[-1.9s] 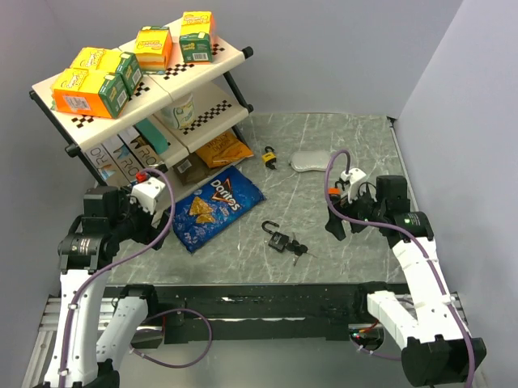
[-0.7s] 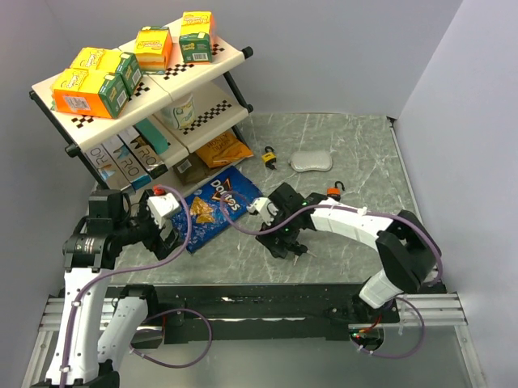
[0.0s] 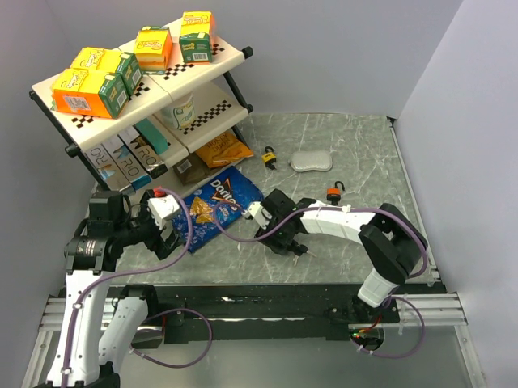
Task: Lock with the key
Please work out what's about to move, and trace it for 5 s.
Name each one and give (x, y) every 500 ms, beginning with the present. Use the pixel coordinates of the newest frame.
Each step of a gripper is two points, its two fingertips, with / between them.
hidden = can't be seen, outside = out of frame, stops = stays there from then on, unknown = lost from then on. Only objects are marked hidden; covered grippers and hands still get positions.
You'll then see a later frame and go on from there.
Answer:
black padlock: (276, 237) (276, 228) (272, 234) (270, 244) (271, 248) (272, 249) (267, 245) (265, 228) (270, 220) (272, 217) (273, 216)
black padlock's keys: (299, 250) (296, 241) (295, 247) (293, 254) (292, 259) (293, 261) (288, 253) (288, 231) (296, 222) (298, 218) hidden
robot's left gripper: (168, 214)/(184, 240) (181, 213)/(192, 243) (200, 211)/(202, 244) (244, 225)/(241, 250) (255, 234)/(253, 251) (255, 240)/(255, 244) (250, 247)/(250, 248) (249, 231)/(249, 232) (255, 228)/(255, 228) (258, 224)/(258, 225) (258, 224)/(258, 225)
robot's right gripper: (275, 252)/(283, 236) (281, 241)/(287, 227) (278, 251)/(278, 236) (278, 259)/(276, 244) (276, 262)/(274, 248) (276, 263)/(274, 248) (276, 253)/(276, 231) (293, 236)/(299, 209) (291, 235)/(292, 203) (277, 235)/(275, 215) (274, 229)/(273, 218)

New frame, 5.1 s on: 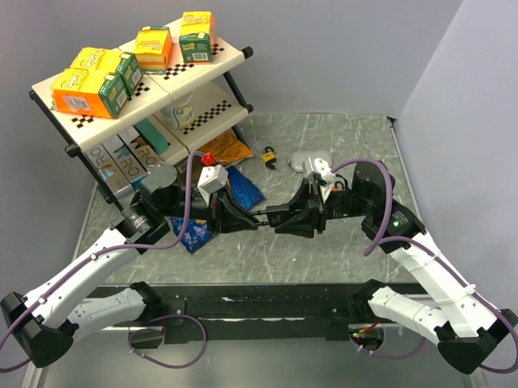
black padlock: (273, 216) (276, 219) (278, 220) (279, 221) (279, 221) (268, 216) (261, 225) (261, 227) (261, 228) (260, 229) (256, 232)
black padlock's keys: hidden hidden hidden hidden hidden (289, 216) (285, 228) (286, 230) (287, 233) (287, 235) (304, 226)
robot's left gripper: (258, 224)/(258, 225) (264, 229)/(264, 229) (270, 231)/(270, 232) (272, 231)/(272, 232) (274, 231)/(274, 231) (259, 226)/(259, 226) (249, 232)/(249, 233) (250, 233)/(250, 234) (249, 233)/(249, 234) (248, 234)/(248, 235) (243, 237)/(243, 237)
robot's right gripper: (274, 229)/(273, 218) (273, 232)/(272, 221) (271, 234)/(269, 224) (270, 235)/(268, 225) (269, 234)/(268, 224) (274, 238)/(274, 222) (290, 235)/(291, 213) (285, 236)/(284, 220) (281, 229)/(281, 225) (283, 228)/(283, 228) (301, 221)/(301, 221)

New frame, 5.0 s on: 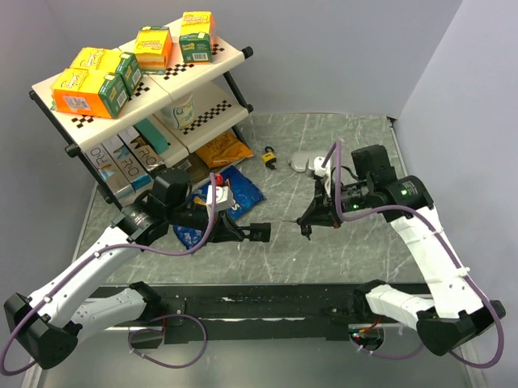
black padlock's keys: (303, 227) (336, 185) (364, 168) (372, 173) (377, 185) (389, 207) (384, 212) (384, 213) hidden (384, 213) (384, 213)
robot's left gripper: (243, 237)/(243, 237) (243, 234)/(243, 234) (245, 228)/(245, 229) (244, 232)/(244, 233) (244, 233)/(244, 234) (243, 235)/(244, 235) (243, 237)/(243, 238) (245, 243)/(245, 243) (252, 247)/(252, 247) stops
robot's right gripper: (301, 221)/(301, 221) (336, 175)/(336, 175) (368, 158)/(368, 158) (371, 168)/(371, 168) (380, 178)/(380, 178) (392, 202)/(392, 202) (383, 209)/(391, 207) (365, 186)/(385, 177) (300, 229)/(305, 197) (271, 260)/(266, 227) (265, 250)/(261, 224)

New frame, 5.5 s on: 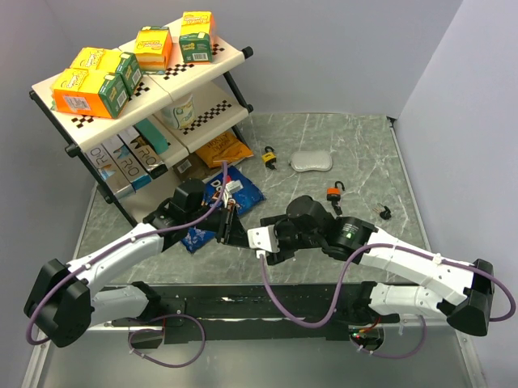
black padlock: hidden (316, 201) (361, 213) stops
robot's left gripper: (254, 246)/(255, 246) (242, 231)/(248, 239) (239, 222)/(248, 231) (239, 221)/(248, 229) (238, 219)/(248, 229) (236, 217)/(245, 227) (233, 212)/(243, 223) (220, 189)/(236, 201) stops
robot's right gripper: (266, 248)/(263, 227) (314, 213)/(324, 199) (352, 219)/(367, 216) (351, 222)/(367, 221) (353, 220)/(369, 219) (352, 217)/(370, 217) (350, 208)/(370, 207) (330, 192)/(352, 190) (322, 198)/(344, 198) (323, 200)/(342, 199) (325, 197)/(338, 197)

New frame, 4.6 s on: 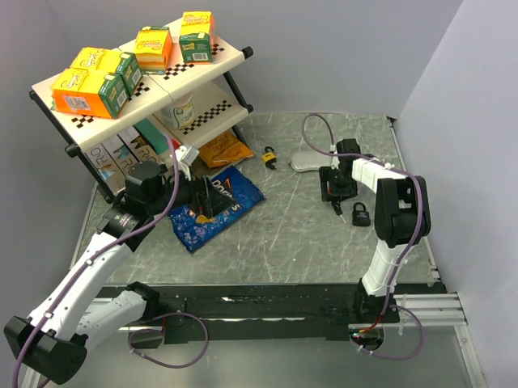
orange padlock: (334, 192) (332, 189) (319, 183) (290, 217) (280, 240) (277, 246) (277, 245) (277, 245) (270, 241) (264, 234) (265, 229)
orange padlock's keys: (338, 209) (336, 207) (326, 201) (310, 231) (303, 254) (299, 258) hidden hidden (283, 242) (286, 241) (289, 236)
robot's left gripper: (219, 190)/(236, 201) (218, 191)/(235, 201) (220, 196)/(235, 210) (231, 210)/(234, 240) (255, 227)/(254, 254) (261, 237)/(260, 251) (265, 238)/(264, 249) (267, 239)/(267, 245) (260, 240)/(260, 240) (251, 230)/(251, 230) (253, 228)/(253, 228)
robot's right gripper: (323, 200)/(342, 199) (324, 198)/(337, 197) (317, 190)/(327, 185) (294, 230)/(295, 220) (289, 253)/(285, 238) (288, 259)/(283, 243) (287, 258)/(283, 242) (287, 257)/(282, 242) (285, 246)/(284, 219) (292, 234)/(295, 200) (280, 244)/(278, 212)

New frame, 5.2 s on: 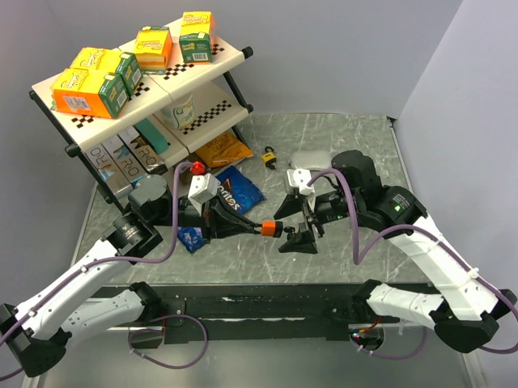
orange padlock's keys: (290, 234) (291, 236) hidden hidden (290, 238) hidden (291, 240) (291, 244) (288, 240) (279, 229) (280, 236)
robot's left gripper: (254, 227)/(254, 228) (255, 226)/(255, 226) (251, 219)/(251, 236) (248, 227)/(248, 235) (250, 230)/(250, 234) (252, 232)/(252, 233) (257, 235)/(257, 236) (260, 241)/(260, 242) (260, 240)/(260, 241) (248, 233)/(248, 234) (249, 235)/(249, 236)
robot's right gripper: (278, 249)/(274, 218) (273, 242)/(271, 231) (272, 241)/(270, 232) (272, 241)/(270, 233) (271, 241)/(270, 232) (271, 241)/(270, 232) (271, 242)/(269, 234) (271, 250)/(270, 242) (271, 251)/(270, 239) (280, 242)/(279, 222) (279, 239)/(278, 225)

